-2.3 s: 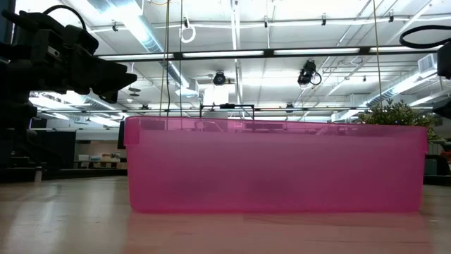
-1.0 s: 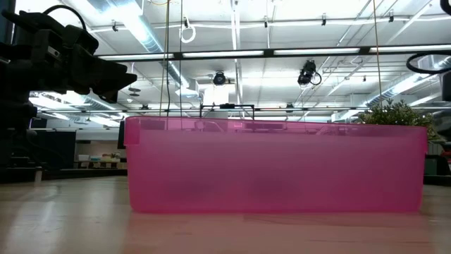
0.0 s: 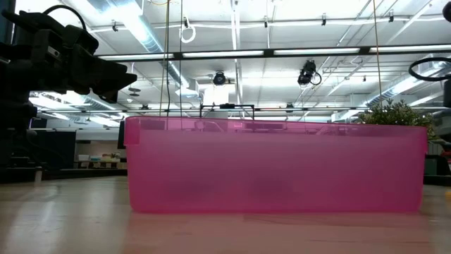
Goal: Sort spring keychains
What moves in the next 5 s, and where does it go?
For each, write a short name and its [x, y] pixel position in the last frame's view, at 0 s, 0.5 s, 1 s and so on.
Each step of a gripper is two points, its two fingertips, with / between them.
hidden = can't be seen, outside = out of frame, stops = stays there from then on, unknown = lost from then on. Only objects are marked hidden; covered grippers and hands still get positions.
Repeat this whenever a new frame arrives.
yellow spring keychain: [450, 195] [450, 195] [442, 193] [436, 193] [431, 193] [425, 193] [422, 193] [419, 193] [393, 152] [368, 111] [343, 70]
right gripper: outside outside [440, 186]/[450, 193] [435, 186]/[447, 194] [431, 187]/[443, 196] [426, 187]/[439, 197] [425, 188]/[435, 196] [424, 189]/[432, 195] [399, 148]/[405, 152] [374, 107]/[378, 109] [349, 66]/[352, 66]

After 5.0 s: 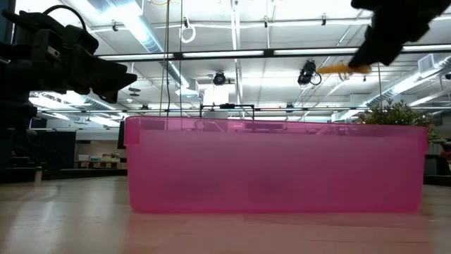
yellow spring keychain: [343, 70] [315, 52] [287, 40] [264, 51] [256, 65] [252, 69] [252, 75] [255, 83] [256, 85] [255, 88] hidden
right gripper: [349, 66]/[352, 66] [319, 49]/[321, 48] [291, 38]/[291, 36] [267, 51]/[267, 49] [260, 64]/[260, 62] [255, 68]/[255, 66] [255, 75]/[254, 73] [259, 83]/[258, 81] [260, 85]/[259, 83] [262, 86]/[259, 84] [264, 88]/[258, 83]

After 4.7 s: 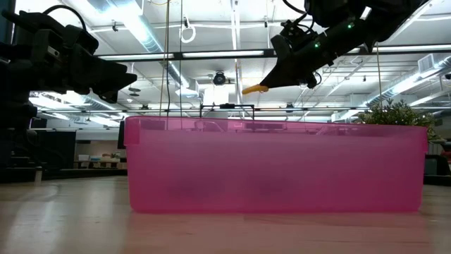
right gripper: [263, 87]/[259, 84] [264, 88]/[257, 83] [266, 90]/[256, 82] [267, 90]/[254, 81] [277, 84]/[265, 74] [290, 66]/[280, 53] [307, 38]/[301, 25] [324, 27]/[319, 17] [334, 40]/[328, 32] [336, 45]/[330, 37] [337, 46]/[330, 37]

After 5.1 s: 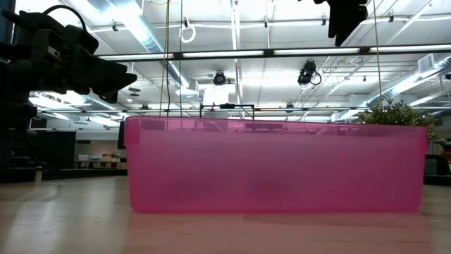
right gripper: [337, 46]/[330, 37] [348, 52]/[340, 46] [359, 59]/[350, 54] [370, 66]/[359, 63] [373, 68]/[361, 66] [376, 71]/[362, 69] [374, 72]/[360, 71] [371, 74]/[358, 72] [365, 80]/[352, 78] [366, 101]/[353, 99] [367, 122]/[354, 121]

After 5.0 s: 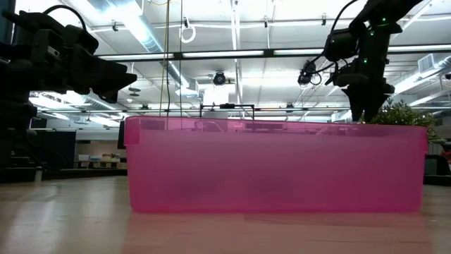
right gripper: [367, 122]/[354, 121] [367, 134]/[354, 133] [367, 146]/[355, 145] [369, 158]/[357, 156] [374, 166]/[362, 164] [375, 169]/[363, 167] [371, 167]/[359, 166] [369, 170]/[357, 169] [369, 177]/[358, 175] [370, 183]/[359, 181] [371, 185]/[361, 184]

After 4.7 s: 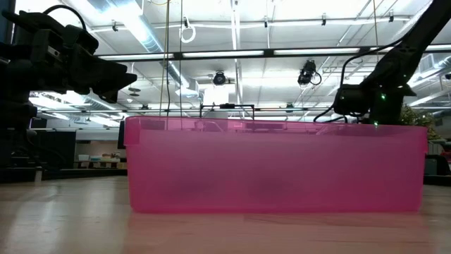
right gripper: [371, 185]/[360, 183] [371, 186]/[362, 184] [369, 186]/[364, 185] [368, 186]/[365, 185] [368, 185]/[366, 184] [369, 185]/[366, 184] [369, 185]/[366, 184] [371, 183]/[368, 182] [350, 174]/[347, 173] [319, 154]/[316, 153] [314, 142]/[312, 141]

